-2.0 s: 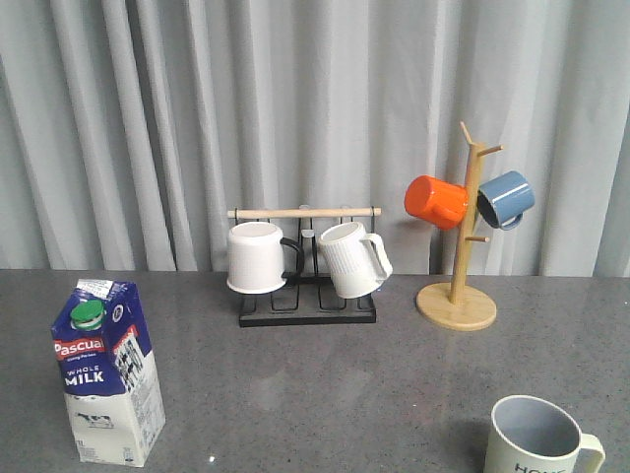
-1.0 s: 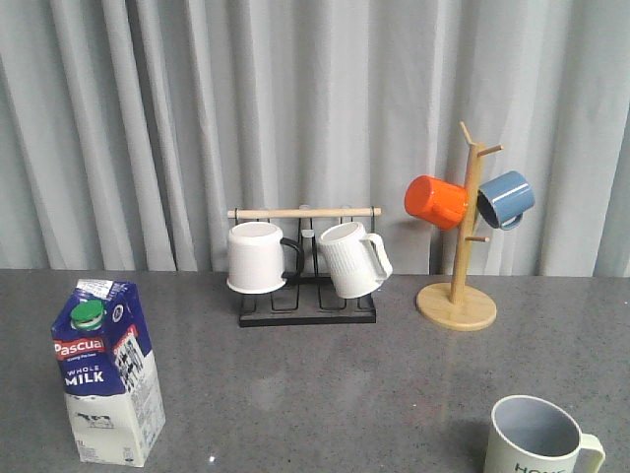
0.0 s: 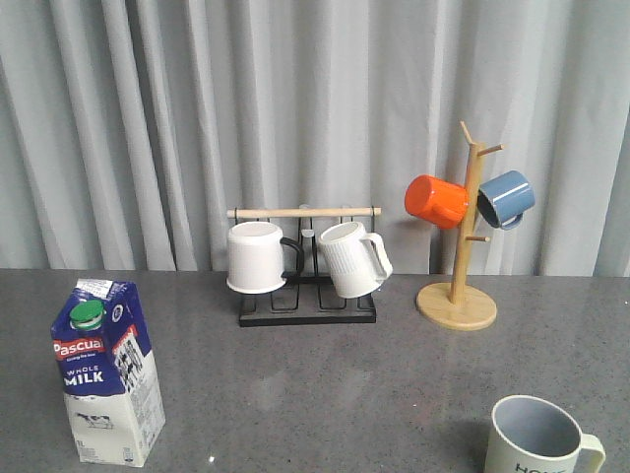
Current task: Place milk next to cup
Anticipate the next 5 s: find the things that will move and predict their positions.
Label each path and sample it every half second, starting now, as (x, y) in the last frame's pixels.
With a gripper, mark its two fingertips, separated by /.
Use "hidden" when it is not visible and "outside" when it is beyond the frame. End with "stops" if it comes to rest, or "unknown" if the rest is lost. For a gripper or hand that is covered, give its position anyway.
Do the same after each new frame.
white HOME mug: (538, 445) (538, 445) (538, 445) (538, 445) (538, 445) (538, 445) (540, 445) (502, 425) (410, 398) (398, 422) (395, 424)
robot's right gripper: outside outside outside outside outside outside outside/(612, 471) (556, 424)/(558, 424) (433, 404)/(435, 404) (428, 431)/(448, 424) (440, 436)/(467, 427)

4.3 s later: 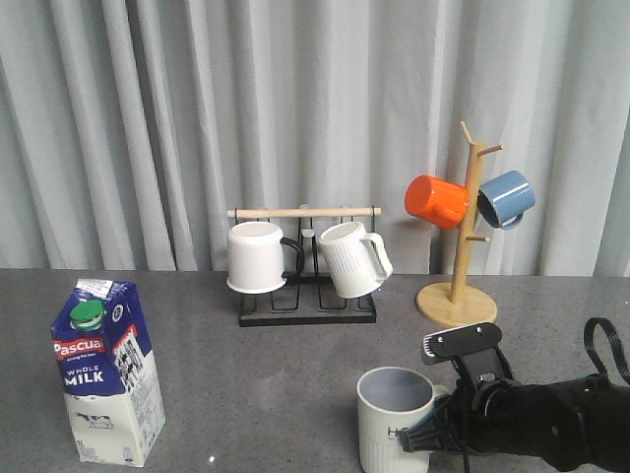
blue and white milk carton: (109, 373) (109, 373) (109, 373) (109, 373) (109, 373) (109, 373) (109, 373) (109, 373) (109, 373) (118, 373) (130, 371)
robot's left gripper: outside outside outside outside outside outside outside outside/(32, 201) (31, 269)/(85, 262) (65, 321)/(114, 313) (85, 340)/(124, 334)
robot's right gripper: (431, 422)/(442, 419) (432, 426)/(458, 418) (472, 448)/(498, 439) (570, 425)/(570, 425) outside outside stops

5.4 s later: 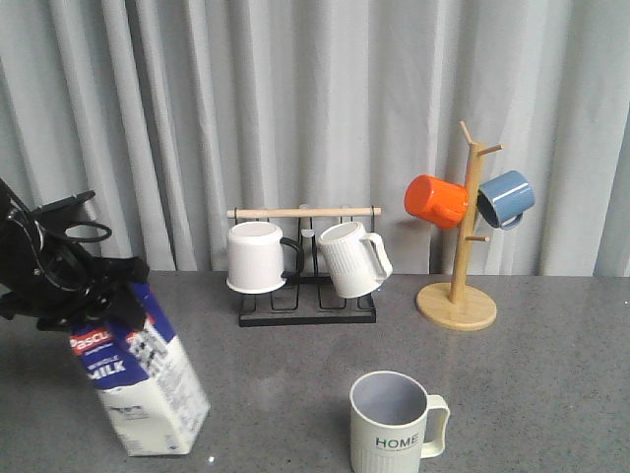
blue and white milk carton: (140, 371) (223, 298) (266, 316) (293, 374) (300, 381) (305, 382) stops
robot's left gripper: (112, 334)/(139, 327) (201, 237)/(222, 225) (239, 276)/(267, 277) (282, 341)/(309, 345) (283, 340)/(317, 345) (275, 312)/(317, 316) (205, 204)/(213, 205) outside outside outside outside

